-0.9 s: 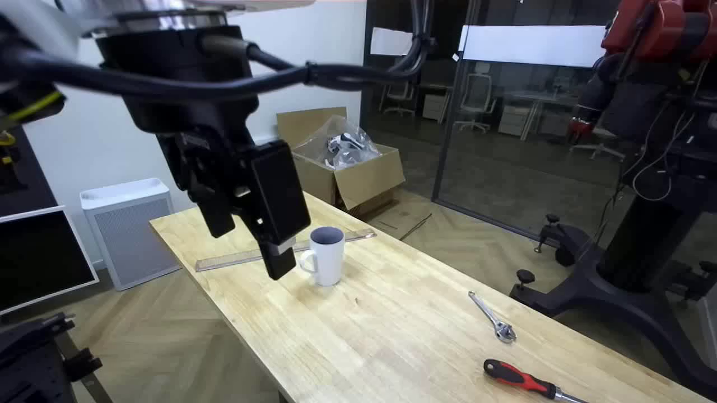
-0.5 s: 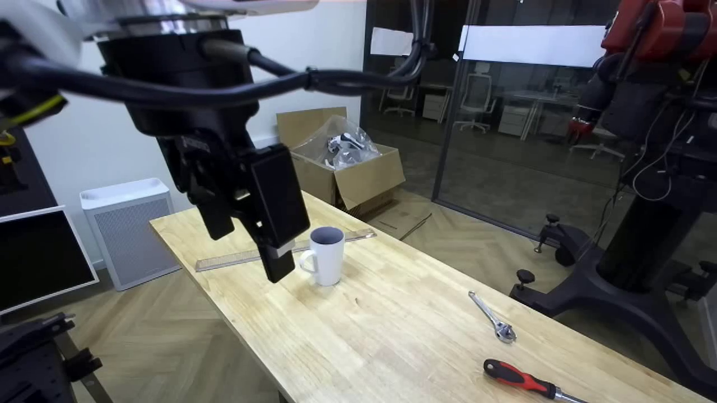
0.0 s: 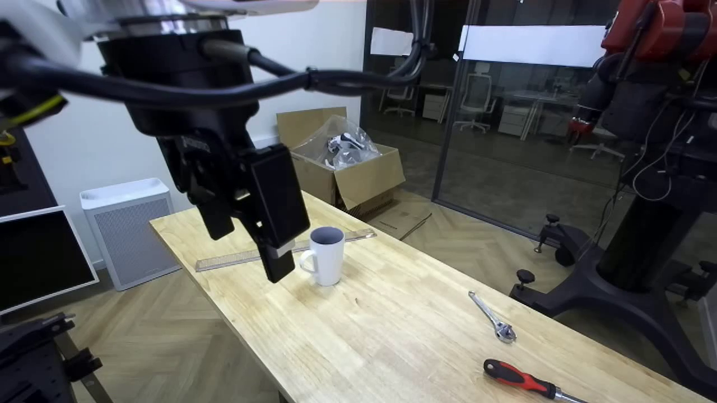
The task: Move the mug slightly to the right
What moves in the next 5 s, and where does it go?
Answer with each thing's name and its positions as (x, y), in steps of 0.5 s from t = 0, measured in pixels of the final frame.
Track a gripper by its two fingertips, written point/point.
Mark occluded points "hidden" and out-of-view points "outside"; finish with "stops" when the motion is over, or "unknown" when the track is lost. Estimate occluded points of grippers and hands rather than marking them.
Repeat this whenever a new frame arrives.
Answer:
gripper: (282, 272)/(227, 235) (296, 276)/(242, 238) (333, 299)/(289, 262) (340, 275)/(304, 249) (341, 257)/(304, 243) (344, 256)/(307, 243) (344, 255)/(311, 240) (356, 252)/(325, 237) (357, 249)/(326, 236) (358, 252)/(329, 239) (352, 253)/(337, 247)

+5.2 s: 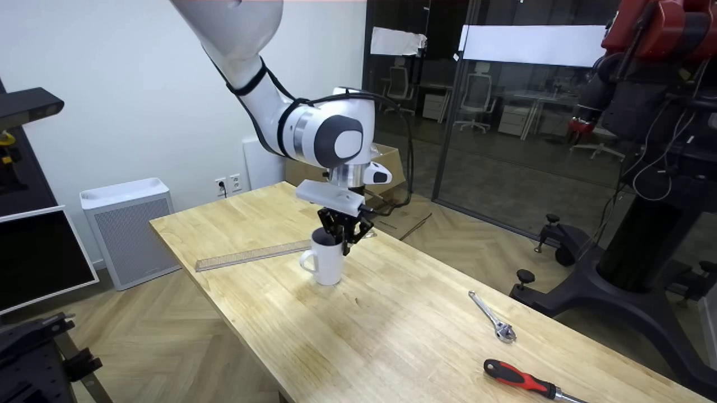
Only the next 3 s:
white mug: (325, 256) (325, 261) (333, 270) (342, 284) (346, 293) stops
gripper: (347, 252)/(339, 249) (342, 251)/(339, 250) (350, 261)/(347, 260) (362, 279)/(359, 277) (363, 292)/(360, 289) (373, 290)/(356, 274) (384, 272)/(355, 248)

